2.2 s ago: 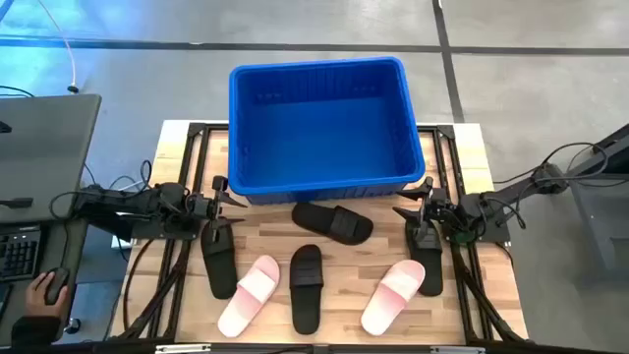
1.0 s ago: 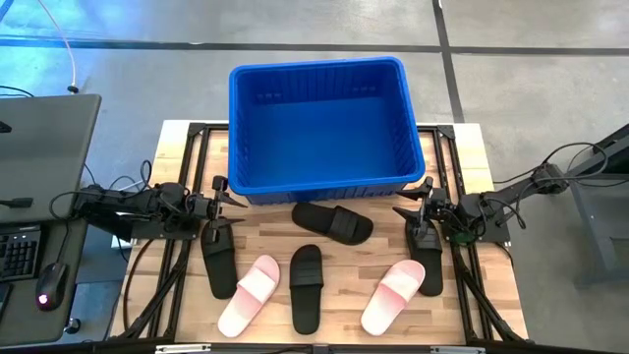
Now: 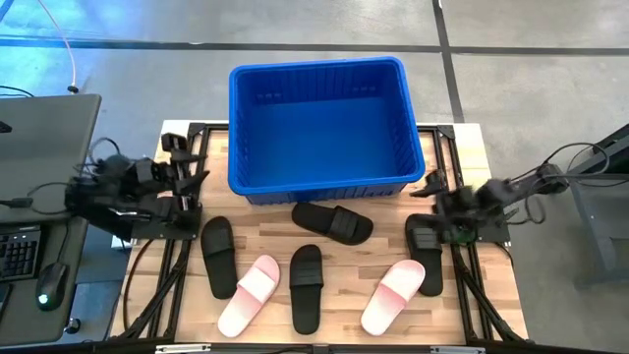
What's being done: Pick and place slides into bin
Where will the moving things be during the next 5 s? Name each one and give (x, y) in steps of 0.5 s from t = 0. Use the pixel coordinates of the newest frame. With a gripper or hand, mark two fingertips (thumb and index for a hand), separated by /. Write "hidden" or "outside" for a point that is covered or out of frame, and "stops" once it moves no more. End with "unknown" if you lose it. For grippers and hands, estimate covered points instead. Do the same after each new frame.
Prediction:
pink slide sandal: (393, 297) (393, 297) (393, 297) (393, 297) (393, 297) (394, 296) (393, 295) (373, 298) (341, 302) (328, 262) (306, 213)
robot's left gripper: (209, 156)/(212, 170) (233, 139)/(236, 155) (270, 182)/(267, 196) (263, 198)/(258, 211) (261, 198)/(256, 210) (260, 197)/(255, 209) (260, 195)/(256, 207) stops
robot's right gripper: (417, 215)/(413, 195) (406, 198)/(402, 177) (350, 242)/(346, 222) (375, 292)/(381, 278) (394, 293)/(406, 281) (393, 290)/(406, 278) (397, 290)/(409, 278) (398, 280)/(401, 277) (355, 287)/(355, 287) (330, 228)/(330, 228) (321, 131)/(321, 131)

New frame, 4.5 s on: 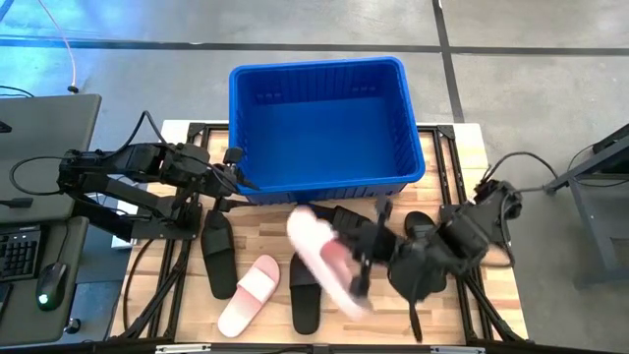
pink slide sandal: (328, 262) (306, 213) (283, 165) (275, 150) (279, 154) stops
robot's left gripper: (261, 192)/(257, 204) (262, 191)/(259, 204) (268, 180)/(265, 194) (266, 184)/(263, 197) (265, 185)/(262, 199) (266, 185)/(262, 199) (264, 188)/(260, 202) (241, 248)/(229, 258) (236, 300)/(225, 308) (257, 286)/(249, 295) (260, 282)/(254, 291)
robot's right gripper: (330, 228)/(330, 228) (321, 131)/(321, 131) (284, 131)/(284, 131) (278, 137)/(278, 137) (280, 145)/(283, 141) (272, 145)/(282, 134) (280, 138)/(290, 125) (294, 213)/(299, 194) (304, 231)/(309, 209) (312, 232)/(318, 211) (314, 235)/(320, 214)

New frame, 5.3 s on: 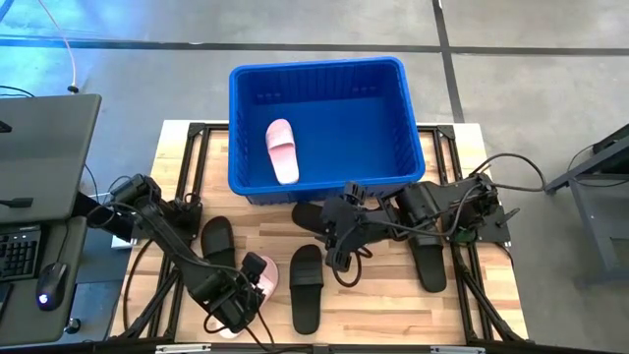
pink slide sandal: (249, 297) (248, 297) (248, 296) (266, 271) (284, 247) (302, 222) (321, 210) (323, 199) (324, 192) (343, 177) (318, 130)
robot's left gripper: (258, 284)/(252, 294) (253, 292)/(246, 301) (255, 286)/(250, 296) (261, 281)/(260, 282) (274, 264)/(274, 264) (302, 200)/(302, 200) (320, 189)/(320, 189) (323, 179)/(323, 179) (325, 172)/(325, 174) (317, 171)/(315, 185) (281, 174)/(279, 188)
robot's right gripper: (316, 238)/(322, 217) (316, 237)/(322, 216) (317, 237)/(323, 216) (318, 240)/(324, 219) (335, 258)/(338, 235) (333, 257)/(335, 233) (329, 250)/(327, 228) (323, 237)/(322, 218) (322, 212)/(322, 209) (338, 188)/(339, 186) (315, 138)/(315, 135)

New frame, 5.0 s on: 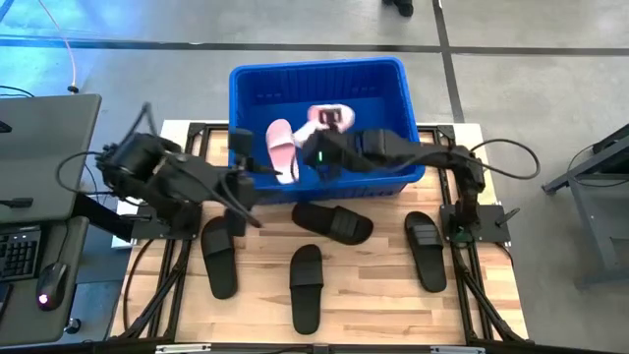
pink slide sandal: (318, 130) (308, 123) (308, 132) (309, 141) (309, 148) stops
black slide sandal: (219, 257) (219, 257) (219, 257) (219, 257) (219, 257) (219, 257) (219, 257) (219, 257) (220, 254) (241, 287) (274, 227)
human hand on the right: outside (346, 347)/(363, 336) outside outside outside (622, 152)/(613, 151) (599, 96)/(590, 96) (531, 30)/(521, 29) outside outside outside
robot's left gripper: (281, 174)/(279, 188) (264, 165)/(263, 177) (270, 161)/(270, 173) (279, 171)/(279, 182) (283, 184)/(282, 196) (259, 239)/(254, 249) (230, 266)/(229, 276) (222, 258)/(224, 266) (215, 241)/(217, 245) (242, 264)/(242, 265) (265, 192)/(265, 192)
robot's right gripper: (315, 138)/(315, 135) (302, 123)/(302, 120) (308, 139)/(307, 134) (305, 146)/(306, 131) (315, 154)/(317, 139) (300, 177)/(298, 160) (305, 208)/(310, 187) (314, 221)/(319, 199) (314, 222)/(319, 200) (320, 213)/(326, 192) (340, 220)/(347, 199)

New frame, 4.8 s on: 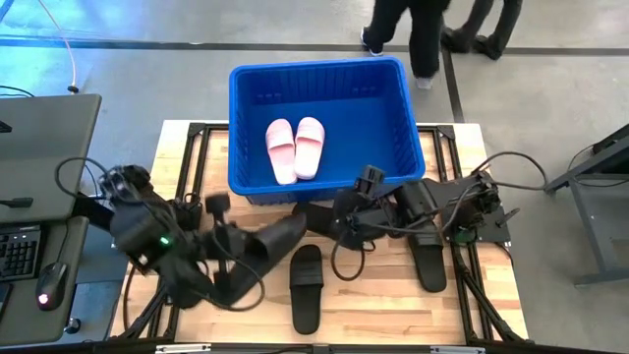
black slide sandal: (259, 259) (296, 180) (325, 133) (337, 137) (339, 143) stops
robot's left gripper: (260, 232)/(260, 232) (282, 130)/(282, 130) (332, 110)/(332, 110) (335, 119)/(335, 119) (337, 127)/(338, 132) (345, 140)/(347, 152) (347, 126)/(348, 137) (326, 117)/(327, 130) (276, 127)/(276, 143) (266, 137)/(264, 154) (264, 144)/(262, 160)
robot's right gripper: (338, 213)/(345, 192) (340, 219)/(350, 199) (337, 214)/(351, 198) (337, 214)/(351, 198) (338, 218)/(352, 202) (342, 237)/(355, 219) (351, 266)/(364, 248) (328, 251)/(344, 238) (319, 241)/(334, 233) (319, 231)/(334, 226) (322, 239)/(337, 234)

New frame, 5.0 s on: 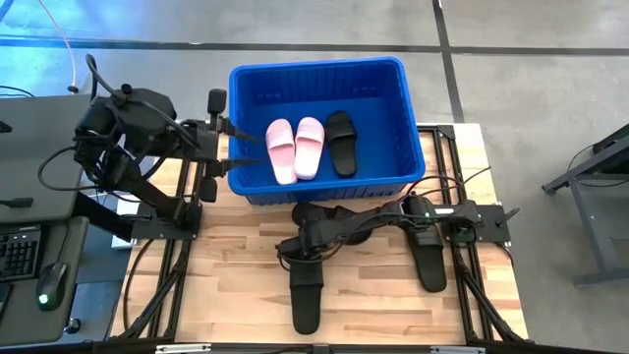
black slide sandal: (426, 251) (426, 251) (426, 251) (426, 251) (426, 251) (426, 251) (426, 251) (426, 251) (425, 252) (423, 255) (401, 250)
robot's left gripper: (264, 144)/(262, 160) (260, 151)/(257, 165) (261, 152)/(259, 167) (257, 158)/(255, 172) (254, 159)/(251, 173) (254, 152)/(251, 166) (259, 150)/(257, 164) (284, 155)/(283, 168) (300, 165)/(298, 179) (300, 166)/(298, 179) (301, 174)/(298, 187)
robot's right gripper: (322, 239)/(337, 234) (316, 257)/(329, 247) (299, 296)/(304, 277) (361, 316)/(364, 299) (381, 283)/(384, 265) (412, 236)/(415, 220) (410, 266)/(412, 254) (429, 249)/(431, 238) (427, 243)/(431, 229) (426, 239)/(429, 233) (394, 240)/(394, 239)

